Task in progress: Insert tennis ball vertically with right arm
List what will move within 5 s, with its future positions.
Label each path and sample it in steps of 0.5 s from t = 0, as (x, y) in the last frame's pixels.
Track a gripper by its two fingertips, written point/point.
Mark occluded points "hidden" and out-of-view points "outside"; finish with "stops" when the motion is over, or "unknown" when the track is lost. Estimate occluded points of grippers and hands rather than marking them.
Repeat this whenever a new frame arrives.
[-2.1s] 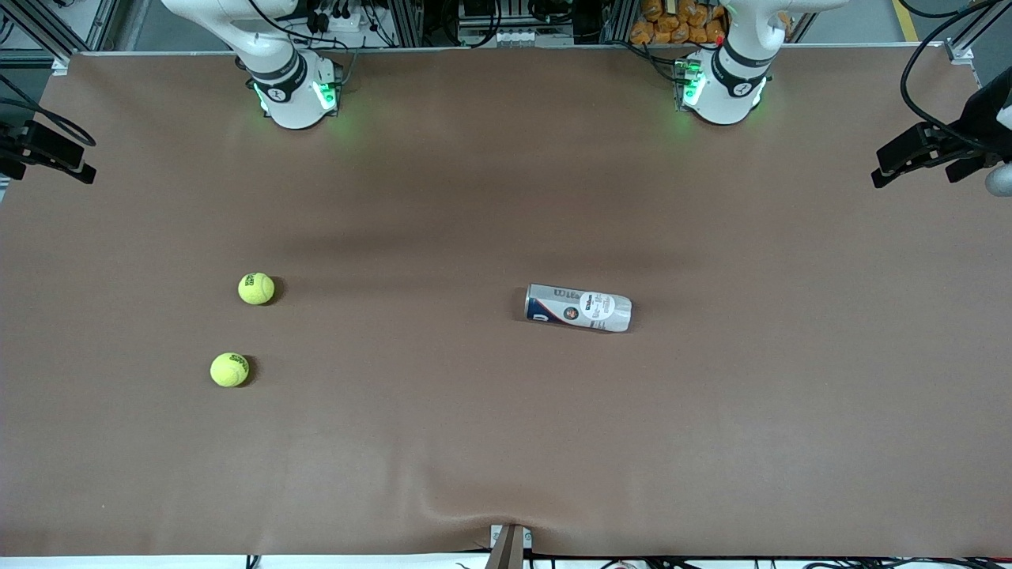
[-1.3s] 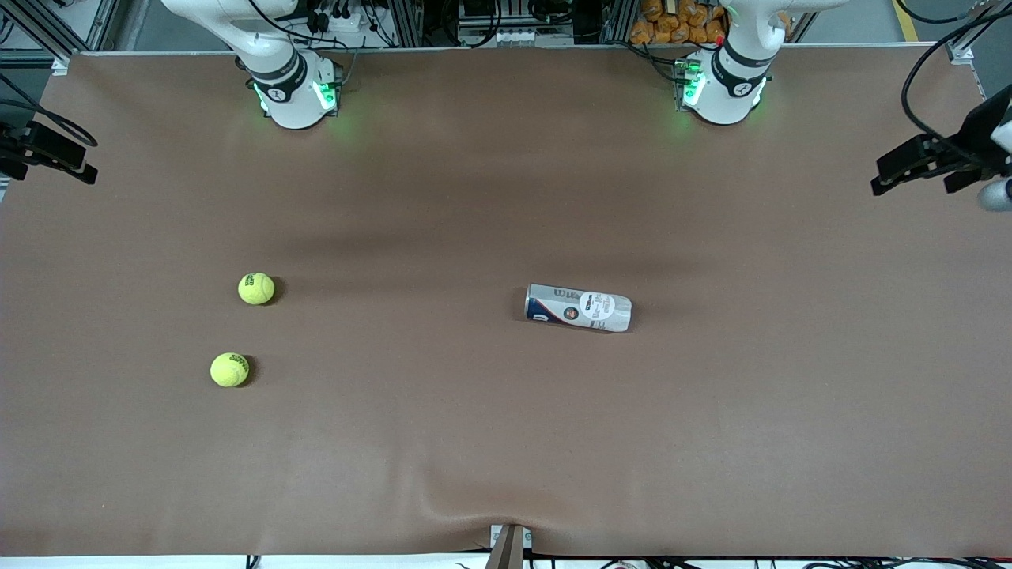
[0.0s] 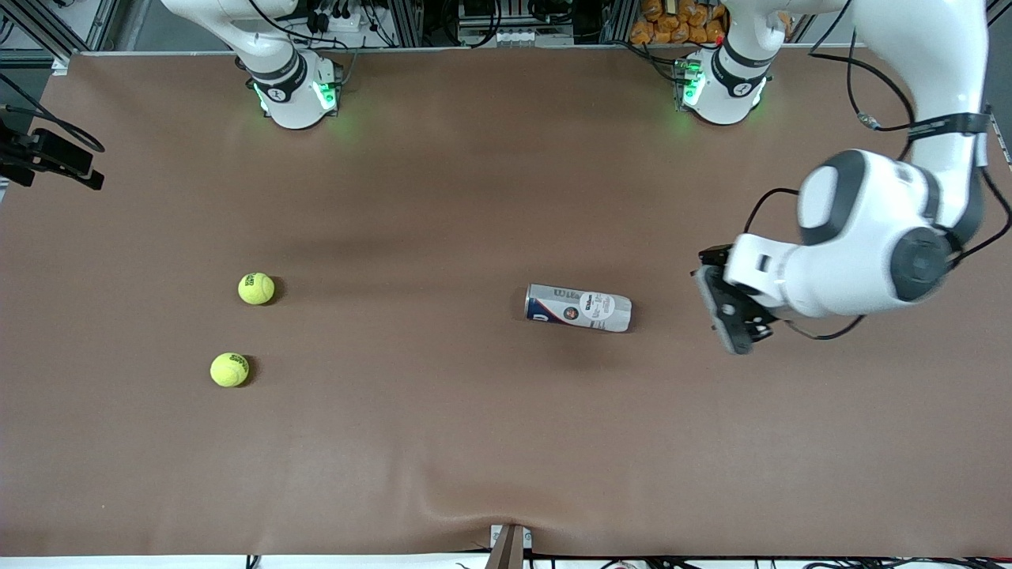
tennis ball can: (579, 308) (579, 308) (579, 308) (579, 308) (579, 308) (578, 309) (577, 311) (575, 313) (557, 314) (522, 314) (482, 311)
robot's left gripper: (695, 274)/(716, 323) (644, 274)/(653, 324) (630, 294)/(635, 339) (622, 300)/(624, 344) (609, 295)/(608, 337) (612, 296)/(609, 337) (612, 295)/(609, 335) (614, 304)/(610, 336) (599, 308)/(597, 338) (565, 305)/(568, 337) (519, 307)/(526, 338)
robot's right gripper: (36, 181)/(100, 184) (66, 194)/(128, 195) (135, 243)/(187, 243) (189, 272)/(235, 271) (207, 288)/(249, 285) (218, 287)/(259, 285) (233, 288)/(271, 287) (238, 287)/(276, 286) (238, 289)/(275, 288) (245, 291)/(271, 291) (235, 291)/(262, 292)

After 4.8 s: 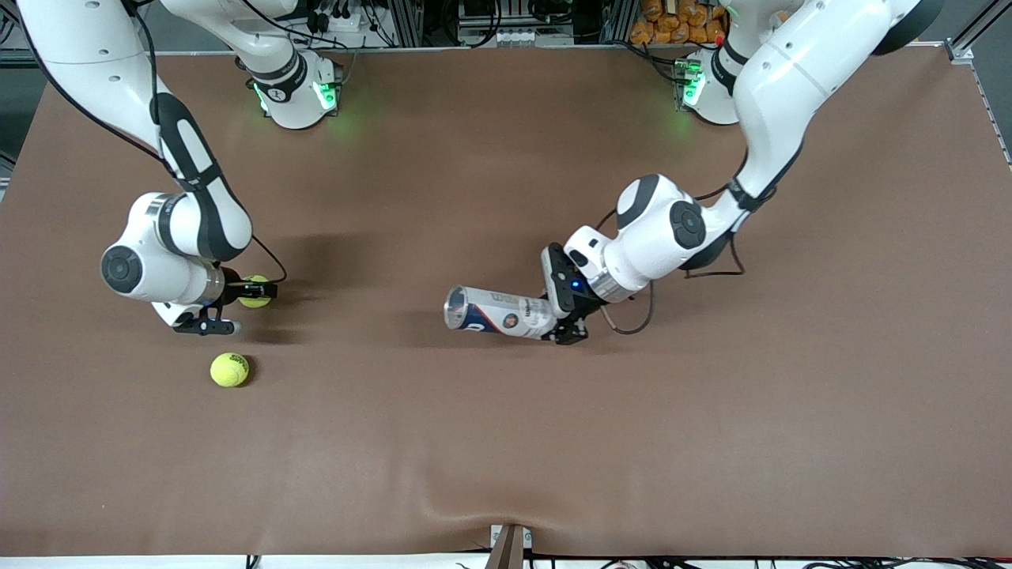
tennis ball can: (501, 315) (459, 307) (441, 304) (424, 301) (418, 301) (431, 301) (445, 291) (448, 287) (456, 299) (460, 312) (456, 312)
yellow tennis ball: (255, 291) (217, 294) (227, 290) (237, 287) (264, 285) (322, 280) (309, 286) (308, 288) (318, 284) stops
robot's left gripper: (538, 305)/(544, 337) (489, 300)/(498, 331) (463, 298)/(474, 328) (438, 295)/(449, 326) (439, 297)/(449, 328) (448, 294)/(459, 326) (463, 288)/(472, 320) (464, 284)/(471, 315) (473, 296)/(480, 328) (474, 304)/(483, 337) (466, 309)/(474, 342)
robot's right gripper: (245, 292)/(272, 293) (210, 294)/(239, 294) (218, 290)/(242, 291) (247, 278)/(259, 279) (270, 291)/(290, 289) (325, 279)/(355, 285) (309, 285)/(340, 293) (304, 287)/(336, 294) (317, 281)/(350, 289) stops

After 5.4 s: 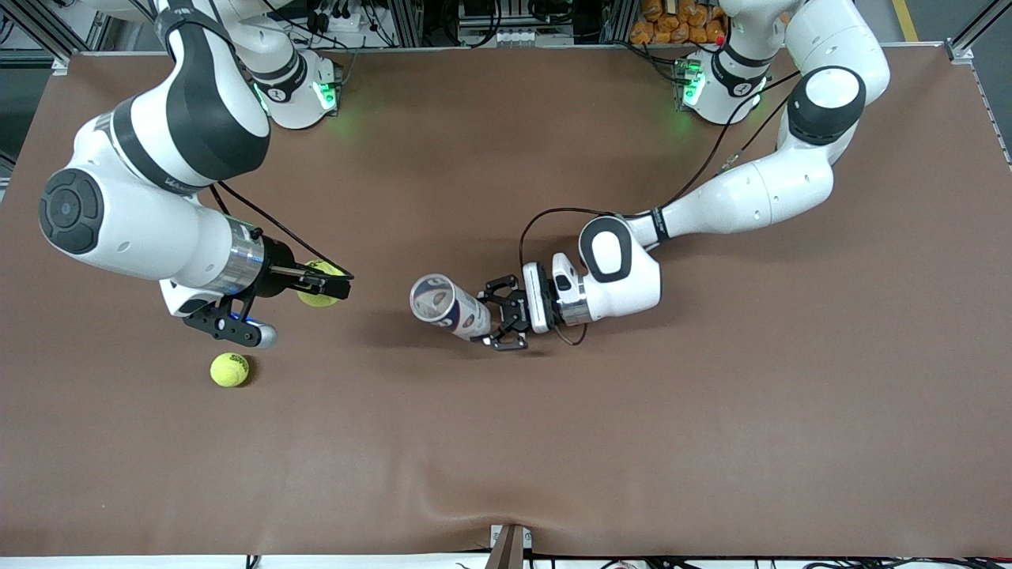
tennis ball can: (451, 308) (444, 296) (436, 283) (432, 277) stops
yellow tennis ball: (321, 283) (321, 283) (364, 267) (394, 255) (410, 250) (419, 259) (428, 274) (432, 281) stops
robot's left gripper: (467, 308)/(472, 340) (458, 297)/(459, 329) (439, 280)/(439, 310) stops
robot's right gripper: (315, 282)/(347, 290) (315, 281)/(348, 291) (354, 263)/(385, 278) (379, 247)/(410, 263) (401, 240)/(432, 255) (401, 248)/(431, 263) (394, 245)/(436, 267) (301, 289)/(344, 308) (211, 337)/(256, 341) (185, 388)/(230, 380) (200, 376)/(242, 370)

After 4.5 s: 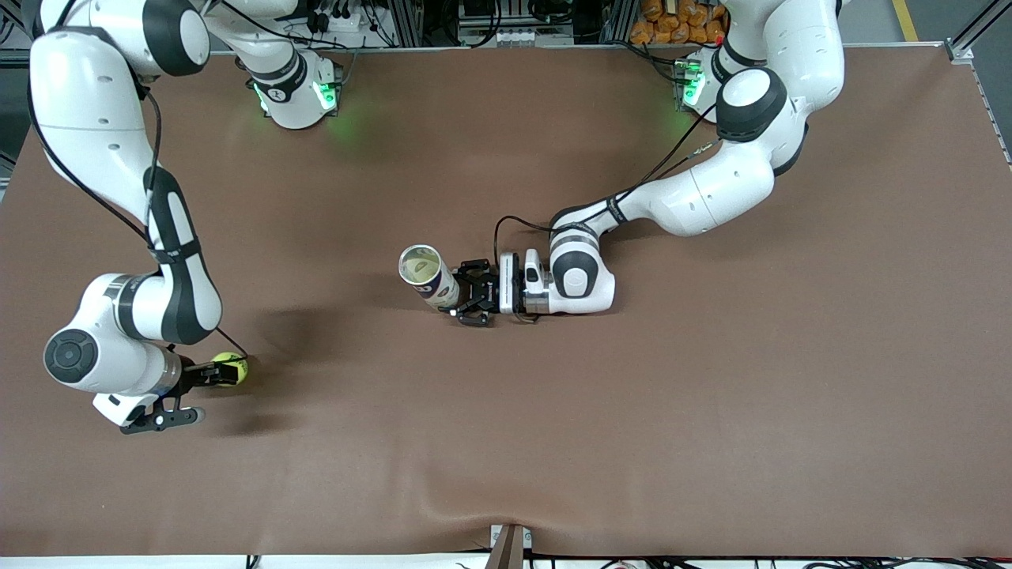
yellow tennis ball: (229, 368) (215, 359) (220, 338) (225, 322) (228, 318) (226, 321) (243, 321) (308, 303) (345, 290) (379, 278) (413, 266)
robot's right gripper: (186, 387)/(230, 380) (200, 377)/(242, 371) (200, 359)/(240, 355) (205, 330)/(243, 327) (215, 317)/(251, 314) (223, 314)/(246, 313) (221, 323)/(244, 321) (303, 300)/(330, 303) (376, 263)/(403, 274) (405, 248)/(432, 260) (408, 249)/(434, 261)

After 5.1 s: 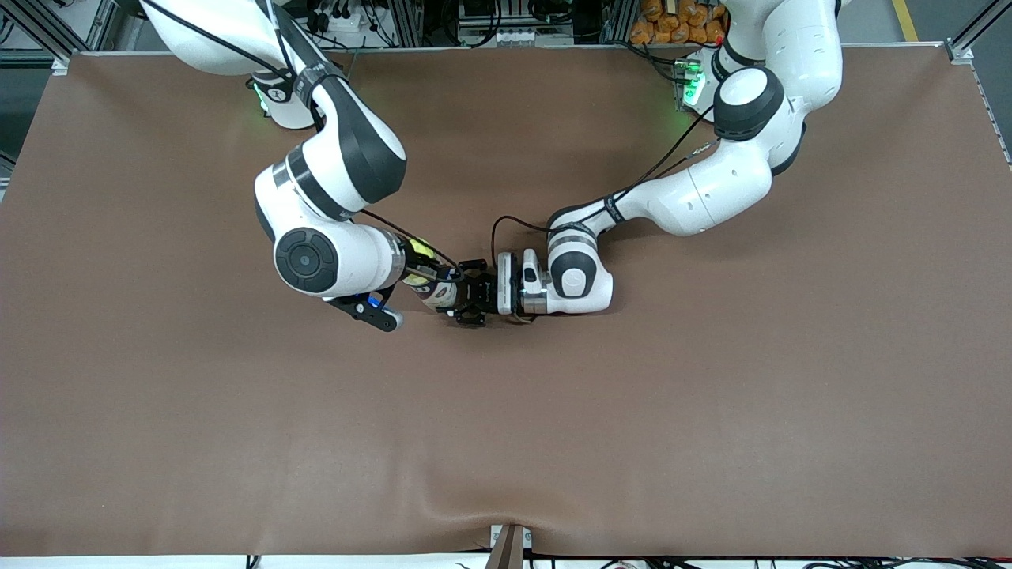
yellow tennis ball: (417, 264) (421, 270) (423, 274) (429, 275) (431, 290) stops
robot's left gripper: (436, 279)/(435, 309) (436, 279)/(435, 309) (436, 279)/(435, 310) (439, 274)/(438, 314) (444, 286)/(445, 326) (448, 287)/(450, 329) (455, 279)/(456, 319) (478, 284)/(481, 326) (508, 298)/(516, 342) (567, 322)/(576, 366) (601, 313)/(616, 358)
robot's right gripper: (407, 249)/(434, 261) (397, 246)/(441, 266) (372, 259)/(416, 277) (228, 284)/(274, 292) (100, 245)/(157, 245) (42, 189)/(106, 187) (35, 173)/(97, 174) (43, 172)/(104, 176) (44, 173)/(106, 176) (43, 174)/(105, 177) (40, 186)/(102, 189)

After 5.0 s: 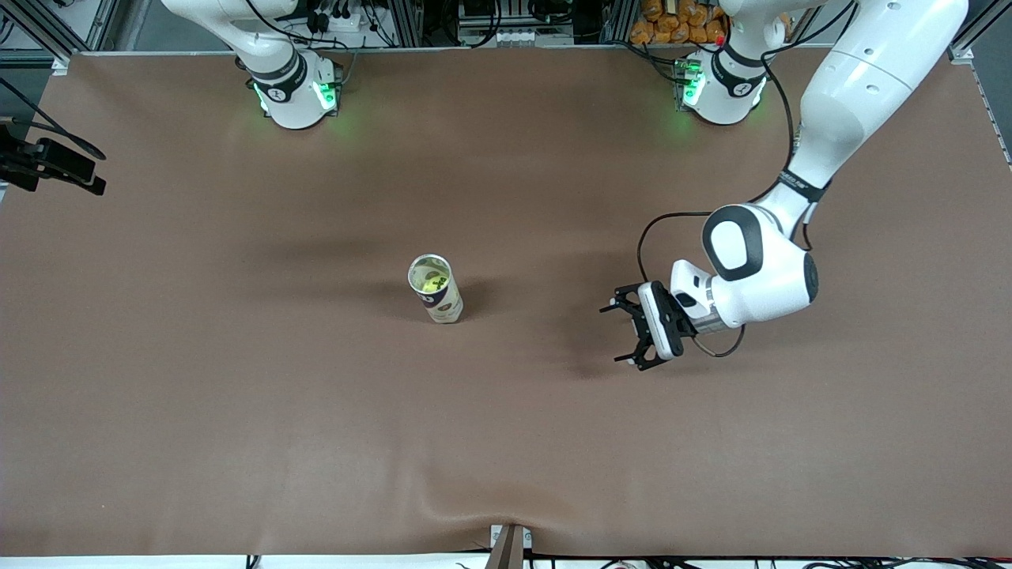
robot's left gripper: (601, 313)/(615, 358) (628, 313)/(653, 351) (644, 312)/(674, 347) (645, 312)/(674, 347) (645, 311)/(674, 345) (645, 310)/(674, 345) (646, 309)/(675, 344) (673, 302)/(707, 331) (691, 268)/(732, 286) (728, 231)/(775, 247) (745, 190)/(800, 202)

